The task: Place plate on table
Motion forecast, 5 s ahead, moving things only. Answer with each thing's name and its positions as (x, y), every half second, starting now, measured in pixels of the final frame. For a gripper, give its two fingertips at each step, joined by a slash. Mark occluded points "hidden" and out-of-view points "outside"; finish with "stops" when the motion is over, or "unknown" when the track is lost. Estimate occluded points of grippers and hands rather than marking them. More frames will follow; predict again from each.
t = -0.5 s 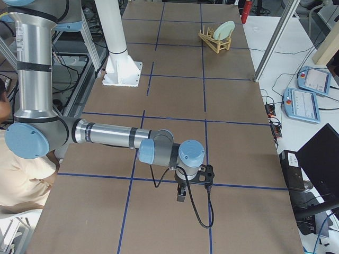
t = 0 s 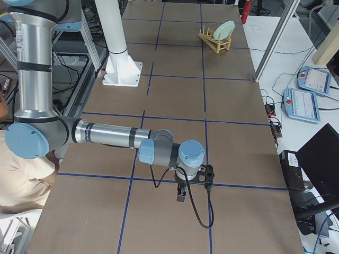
pale green plate: (224, 31) (224, 31) (224, 31) (224, 31) (224, 31) (224, 31) (224, 31) (224, 31) (225, 24) (226, 17) (226, 12)
right gripper: outside outside outside outside outside (225, 11)/(233, 7) (228, 20)/(235, 17) (230, 22)/(234, 21) (232, 15)/(235, 14) (233, 8)/(236, 7) (233, 3)/(235, 3)

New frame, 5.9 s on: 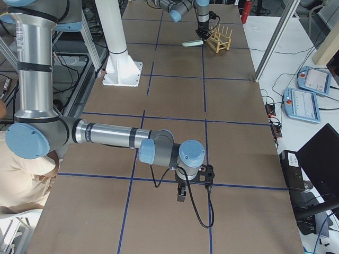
pale green plate: (193, 43) (186, 49) (178, 54) (175, 57) stops
right gripper: (203, 42)/(202, 40) (196, 48)/(195, 46) (188, 54)/(187, 52) (195, 42)/(194, 39) (211, 18)/(210, 14) outside outside outside outside outside outside

